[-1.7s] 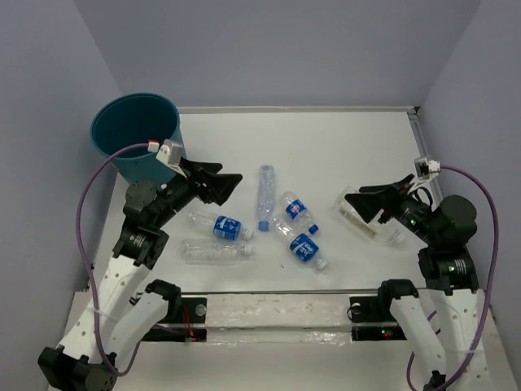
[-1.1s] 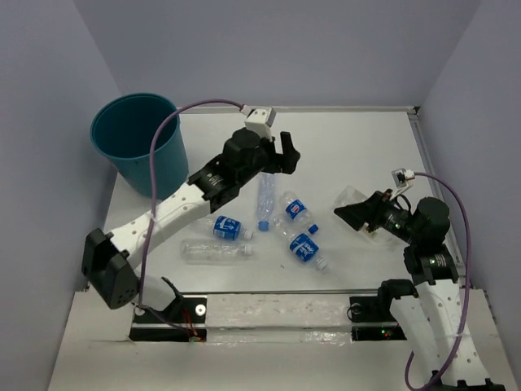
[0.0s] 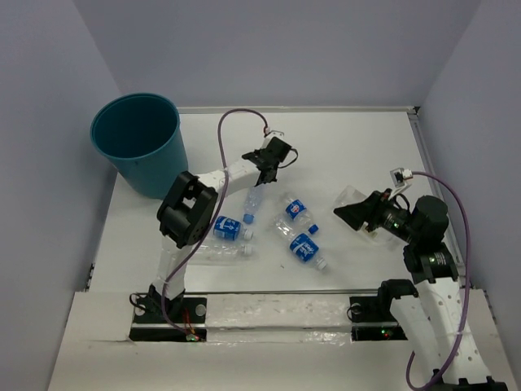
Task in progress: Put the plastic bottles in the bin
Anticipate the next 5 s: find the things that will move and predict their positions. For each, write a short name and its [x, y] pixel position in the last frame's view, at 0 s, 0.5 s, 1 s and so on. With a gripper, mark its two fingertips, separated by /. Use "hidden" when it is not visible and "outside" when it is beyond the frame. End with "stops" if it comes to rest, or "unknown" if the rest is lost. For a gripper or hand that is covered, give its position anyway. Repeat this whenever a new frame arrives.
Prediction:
clear bottle with blue cap: [257, 191] [177, 132] [111, 86] [136, 121] [150, 143] stops
clear bottle with white cap: [216, 250] [216, 250] [216, 250] [216, 250] [215, 251] [213, 255] [213, 255] [212, 231] [240, 193] [244, 182] [222, 172]
robot's left gripper: [263, 175]/[264, 175] [234, 94]/[235, 94] [90, 63]/[91, 63] [100, 94]/[124, 72] [134, 118]/[156, 105] [151, 148]/[177, 140] [154, 143]/[181, 139] [163, 145]/[190, 144] [191, 159]/[213, 163] [227, 175]/[245, 177] [232, 171]/[244, 171]
robot's right gripper: [334, 208]/[344, 206] [322, 211]/[330, 207] [258, 236]/[268, 225] [210, 245]/[223, 223] [209, 260]/[217, 239] [208, 266]/[215, 247] [207, 267]/[213, 250] [209, 249]/[217, 230] [244, 192]/[259, 178] [234, 192]/[248, 177] [237, 192]/[253, 177]

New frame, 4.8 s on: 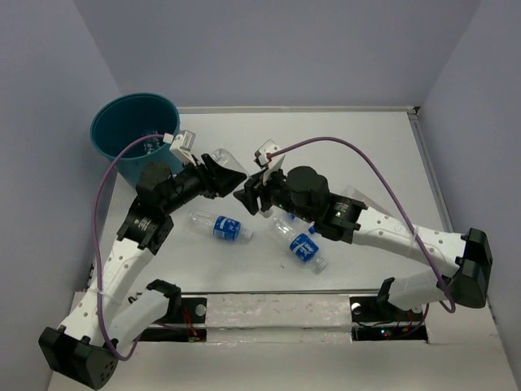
clear bottle with white cap: [242, 180] [193, 160] [143, 140] [140, 143] [139, 143] [139, 143] [139, 143] hidden hidden hidden hidden
blue-label water bottle: [220, 226] [220, 226] [220, 226] [220, 226] [217, 229] [225, 211] [234, 187] [203, 148] [172, 108] [130, 102] [141, 125]
robot's left gripper: [232, 172]/[244, 173] [185, 120]/[204, 115] [100, 108]/[121, 91] [122, 119]/[149, 104] [159, 160]/[186, 156] [170, 171]/[194, 166] [209, 184]/[227, 180] [217, 175]/[226, 174] [163, 102]/[177, 97] [105, 107]/[127, 90] [120, 106]/[150, 89]
robot's right gripper: [235, 192]/[249, 178] [244, 199]/[259, 183] [238, 221]/[252, 203] [220, 232]/[232, 209] [213, 239]/[222, 222] [237, 222]/[250, 206] [227, 197]/[241, 183] [230, 199]/[243, 184] [278, 221]/[298, 208] [293, 240]/[314, 229] [291, 251]/[311, 241]

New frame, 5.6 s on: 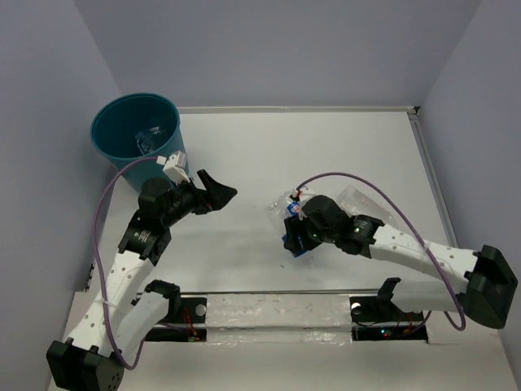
blue-label water bottle: [290, 232] [273, 220] [260, 189] [169, 112] [142, 115] [138, 121] hidden [152, 140] stops
small Pepsi bottle: [298, 212] [298, 212] [298, 212] [298, 212] [297, 212] [293, 203] [289, 187] [290, 190] [284, 186] [235, 148] [132, 109]
robot's left gripper: [217, 193]/[236, 190] [257, 201]/[274, 201] [241, 170]/[256, 169] [151, 104]/[171, 95] [114, 111]/[132, 98] [111, 112]/[137, 92] [203, 131]/[224, 129] [268, 173]/[285, 175] [278, 175]/[290, 177] [209, 121]/[228, 116] [99, 110]/[122, 89]
robot's right gripper: [286, 244]/[300, 235] [268, 235]/[279, 225] [274, 230]/[292, 214] [284, 216]/[308, 205] [291, 224]/[311, 216] [289, 219]/[305, 212] [281, 200]/[295, 189] [279, 206]/[292, 196] [279, 208]/[291, 198] [283, 213]/[298, 198] [285, 220]/[301, 206]

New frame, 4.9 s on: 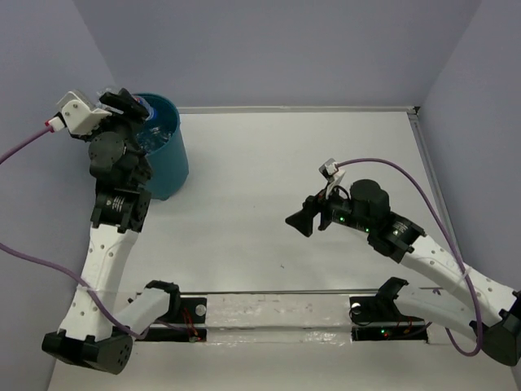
small Pepsi bottle: [129, 102] [147, 137] [140, 146] stops
large clear bottle with beige label: [369, 216] [369, 216] [369, 216] [370, 217] [363, 209] [318, 226] [307, 232] [306, 235] [306, 233] [290, 207] [289, 208]
robot's left gripper: [105, 107]/[123, 89] [112, 110]/[140, 90] [178, 148]/[202, 146] [196, 164]/[221, 171] [196, 166]/[221, 174] [196, 164]/[222, 170] [194, 163]/[220, 167] [194, 163]/[220, 167] [203, 165]/[227, 169] [250, 198]/[264, 199] [265, 199]/[280, 200]
robot's right gripper: [285, 219]/[301, 204] [291, 221]/[311, 210] [329, 208]/[358, 206] [346, 210]/[373, 201] [338, 202]/[360, 194] [304, 202]/[325, 198] [297, 229]/[320, 219] [296, 241]/[320, 231] [299, 242]/[321, 233] [283, 227]/[302, 214] [282, 231]/[300, 219]

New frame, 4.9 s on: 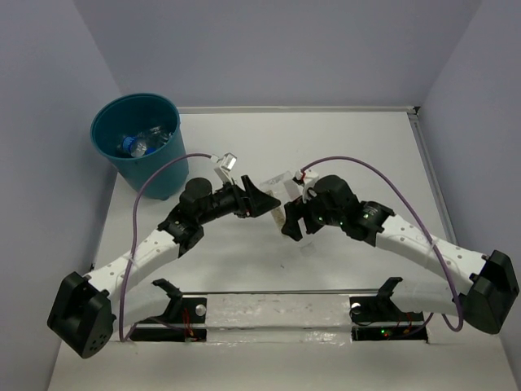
large clear bottle with beige label: [288, 209] [290, 207] [291, 208] [254, 170] [218, 132] [168, 98] [141, 97] [122, 100] [135, 118] [142, 124] [144, 123]
robot's left gripper: [266, 200]/[280, 201] [265, 188]/[283, 190] [270, 189]/[289, 190] [261, 179]/[281, 181] [221, 137]/[246, 134] [91, 90]/[120, 67] [82, 106]/[106, 81] [62, 92]/[88, 65] [92, 99]/[117, 77] [81, 85]/[105, 61] [108, 89]/[136, 86]
robot's right gripper: [281, 230]/[299, 217] [280, 230]/[297, 217] [280, 232]/[298, 221] [276, 235]/[293, 220] [292, 228]/[308, 210] [291, 228]/[308, 210] [291, 242]/[307, 224] [288, 245]/[302, 228] [290, 245]/[303, 227] [289, 246]/[303, 228] [310, 224]/[326, 204]

